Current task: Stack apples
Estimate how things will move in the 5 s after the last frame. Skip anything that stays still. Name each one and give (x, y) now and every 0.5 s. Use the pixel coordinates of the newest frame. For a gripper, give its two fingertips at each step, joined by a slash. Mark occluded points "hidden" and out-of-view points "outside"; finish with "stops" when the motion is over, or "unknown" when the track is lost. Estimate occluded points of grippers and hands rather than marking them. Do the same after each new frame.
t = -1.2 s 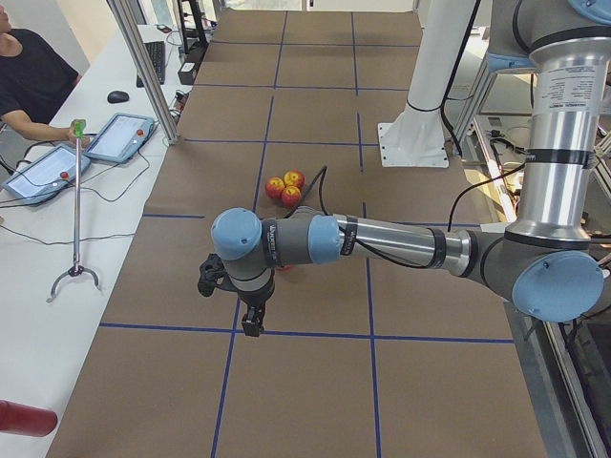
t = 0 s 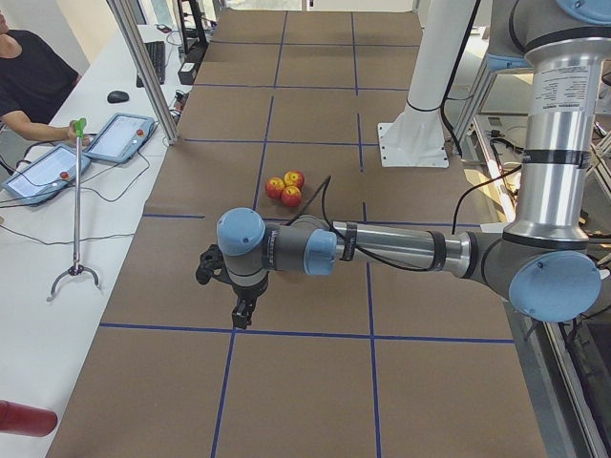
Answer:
red and yellow apple: hidden hidden (282, 259) (282, 259) (282, 259) (280, 250) (278, 225) (275, 176) (281, 175) (284, 176) (287, 177)
black robot gripper: (239, 328)/(243, 323) (251, 291)/(254, 285) (260, 267)/(262, 260) (264, 269)/(267, 260) (268, 270)/(271, 260) (270, 261)/(273, 251) (270, 235)/(273, 226) (271, 187)/(272, 178) (276, 185)/(278, 177) stops

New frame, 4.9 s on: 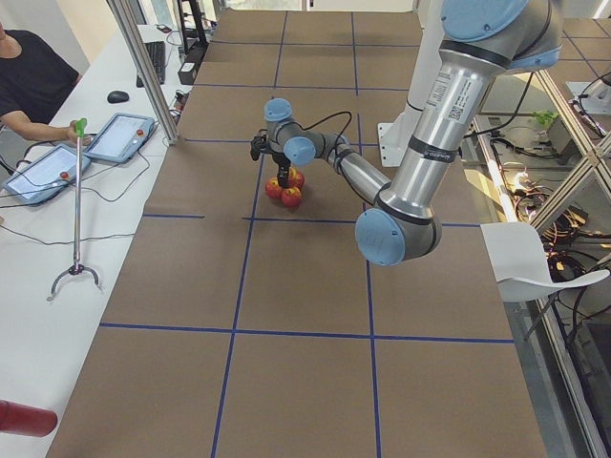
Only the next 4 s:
black robot gripper: (283, 187)/(284, 178) (265, 187)/(267, 180) (251, 209)/(253, 203) (244, 271)/(246, 264) (236, 332)/(239, 326) (236, 356)/(239, 350) (239, 357)/(243, 352) (242, 360)/(246, 354) (244, 362)/(248, 356)

